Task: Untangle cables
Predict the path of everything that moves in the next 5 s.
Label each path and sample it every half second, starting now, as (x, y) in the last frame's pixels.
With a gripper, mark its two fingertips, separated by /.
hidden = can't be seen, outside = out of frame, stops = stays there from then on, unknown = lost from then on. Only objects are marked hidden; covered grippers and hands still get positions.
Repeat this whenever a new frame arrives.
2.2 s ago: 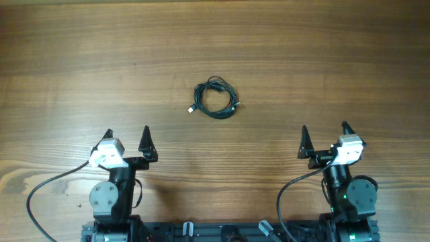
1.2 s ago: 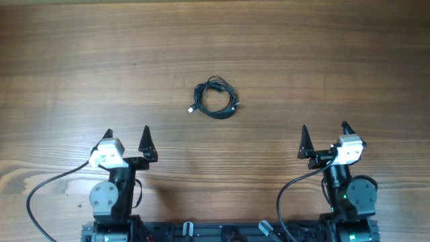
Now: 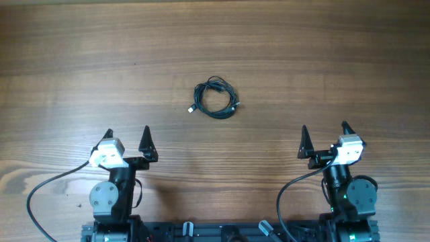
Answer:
thick black cable: (216, 100) (216, 100) (216, 100) (216, 100) (216, 100) (216, 100) (216, 100) (211, 98) (200, 91) (192, 88) (193, 94)
long thin black cable: (216, 97) (216, 97) (216, 97) (216, 97) (216, 97) (216, 97) (216, 97) (210, 96) (198, 88) (190, 84) (191, 91)
thin black USB cable: (214, 98) (214, 98) (214, 98) (214, 98) (214, 98) (214, 98) (214, 98) (207, 96) (195, 88) (185, 83) (187, 90)
robot's left gripper: (112, 130)/(146, 127) (117, 129)/(151, 128) (125, 117)/(158, 117) (140, 110)/(169, 101) (140, 107)/(168, 99) (142, 117)/(169, 108) (142, 122)/(170, 112) (141, 122)/(171, 112) (142, 119)/(169, 111) (142, 97)/(166, 96) (149, 76)/(170, 86)
robot's right gripper: (305, 126)/(342, 122) (304, 125)/(337, 123) (279, 132)/(305, 125) (230, 138)/(253, 128) (191, 115)/(213, 97) (197, 119)/(216, 103) (196, 111)/(213, 97) (206, 113)/(206, 113) (206, 80)/(207, 80) (192, 91)/(192, 91) (193, 100)/(194, 99)

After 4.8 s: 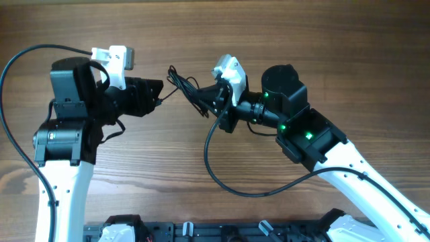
thick black cable: (190, 93) (197, 96) (204, 98) (209, 97) (207, 98) (214, 93) (217, 92) (216, 93) (220, 91) (225, 86) (201, 87)
long thin black cable: (188, 90) (195, 92) (203, 95) (207, 93) (205, 95) (213, 90) (216, 89) (215, 90) (219, 90) (221, 92) (195, 104)
thin black USB cable: (184, 89) (192, 92) (199, 94) (203, 93) (201, 95) (210, 90) (212, 88) (211, 89) (215, 90) (216, 94) (190, 107)
robot's left gripper: (142, 81)/(162, 83) (175, 87)/(179, 92) (181, 88)/(185, 93) (177, 77)/(187, 69) (173, 74)/(195, 64) (190, 89)/(203, 73) (194, 73)/(200, 58) (203, 74)/(207, 64) (207, 72)/(207, 72) (190, 87)/(192, 84) (184, 95)/(194, 73)
robot's right gripper: (192, 95)/(193, 95) (193, 104)/(193, 104) (199, 103)/(199, 102) (208, 95)/(209, 95) (203, 98)/(203, 98) (216, 92)/(216, 92) (214, 93)/(214, 92) (213, 93)/(213, 93) (214, 94)/(214, 93) (246, 73)/(246, 73) (202, 80)/(203, 80)

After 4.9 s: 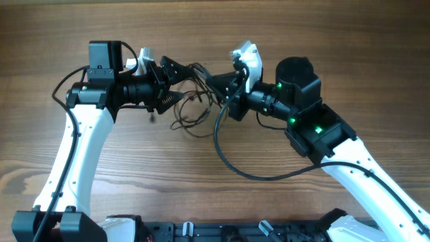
thick black cable: (204, 91) (192, 74) (219, 61) (247, 77) (238, 94) (225, 111) (216, 124) (211, 127) stops
long thin black cable: (196, 106) (193, 95) (216, 93) (236, 95) (232, 110) (228, 118) (220, 135) (213, 143) (210, 147) stops
thin black USB cable: (190, 109) (189, 102) (208, 104) (215, 104) (196, 116) (198, 119) (192, 135) (186, 138) stops
robot's left gripper: (184, 95)/(194, 73) (187, 99)/(200, 78) (195, 105)/(197, 103) (159, 108)/(162, 104) (145, 94)/(144, 73) (163, 94)/(176, 83) (102, 103)/(139, 100) (89, 99)/(126, 93) (85, 79)/(123, 86) (162, 116)/(191, 122) (162, 116)/(191, 122)
robot's right gripper: (206, 80)/(206, 80) (196, 62)/(196, 61) (231, 39)/(232, 39) (275, 56)/(275, 56) (246, 57)/(247, 57) (206, 102)/(212, 85) (208, 117)/(216, 97) (208, 120)/(217, 99) (206, 137)/(222, 112) (205, 135)/(225, 119) (206, 115)/(206, 115)

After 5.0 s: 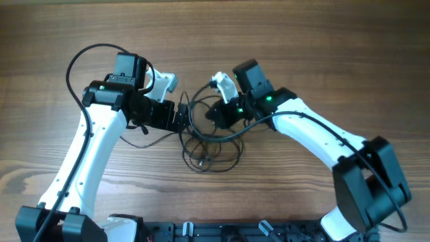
thick black cable: (210, 128) (210, 112) (208, 102) (225, 81) (239, 71) (261, 70) (295, 65) (322, 61) hidden (399, 96) (410, 117)
long thin black cable: (211, 146) (210, 133) (212, 127) (229, 107) (239, 97) (228, 97) (212, 94) (202, 95) (220, 113) (227, 121) (227, 121)
thin black USB cable: (184, 138) (191, 128) (196, 120) (214, 93) (224, 84) (201, 94) (162, 103) (132, 110) (139, 113) stops
robot's left gripper: (162, 116)/(191, 122) (162, 114)/(191, 120) (166, 99)/(195, 96) (165, 99)/(192, 85) (187, 94)/(213, 82) (233, 114)/(236, 113) (139, 102)/(139, 102) (91, 114)/(91, 114) (85, 118)/(85, 118) stops
robot's right gripper: (206, 115)/(206, 115) (205, 51)/(205, 50) (201, 84)/(201, 83) (240, 18)/(240, 18) (230, 26)/(230, 26) (231, 25)/(231, 25) (307, 14)/(308, 14) (426, 45)/(426, 45) outside outside outside

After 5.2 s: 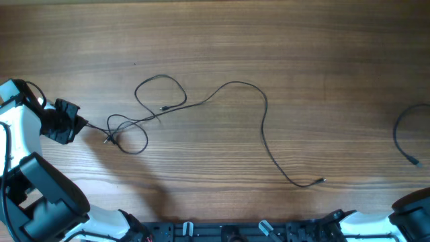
thick black cable: (414, 125) (414, 125) (414, 125) (415, 124) (417, 123) (427, 121) stops
robot's left gripper: (87, 122)/(87, 121) (88, 122)/(88, 122) (88, 122)/(88, 122) (88, 123)/(88, 123) (88, 123)/(88, 123) (89, 124)/(89, 124) (89, 124)/(89, 124) (151, 107)/(162, 98) (154, 80)/(171, 85) (154, 103)/(176, 111) (154, 105)/(177, 113)
robot's right gripper: outside (413, 131)/(413, 131) (396, 139)/(396, 140) (389, 115)/(389, 115) (402, 121)/(403, 123) outside outside (312, 85)/(324, 102) (246, 104)/(271, 90) (243, 111)/(259, 89) (248, 83)/(249, 83)

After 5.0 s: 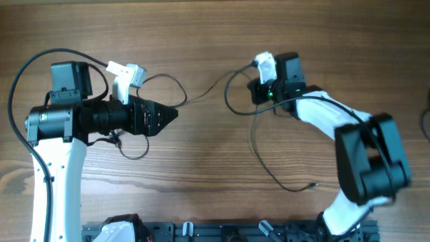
long thin black cable: (223, 120) (259, 91) (285, 118) (373, 91) (383, 113) (376, 115) (371, 110) (368, 105) stops
thin black USB cable: (141, 118) (200, 106) (228, 122) stops
robot's left gripper: (154, 105)/(177, 113) (153, 105)/(176, 113) (191, 124)/(211, 133) (201, 130)/(220, 141) (198, 138)/(218, 147) (198, 138)/(218, 147) (198, 138)/(218, 147) (198, 138)/(218, 147) (198, 138)/(218, 147) (198, 136)/(219, 146) (199, 134)/(220, 144)
robot's right gripper: (248, 83)/(249, 83) (314, 33)/(314, 33) (336, 47)/(337, 46) outside outside (422, 89)/(419, 120) (367, 83)/(372, 113) (365, 92)/(369, 106) (335, 69)/(340, 96) (346, 76)/(354, 104) (381, 78)/(381, 78)

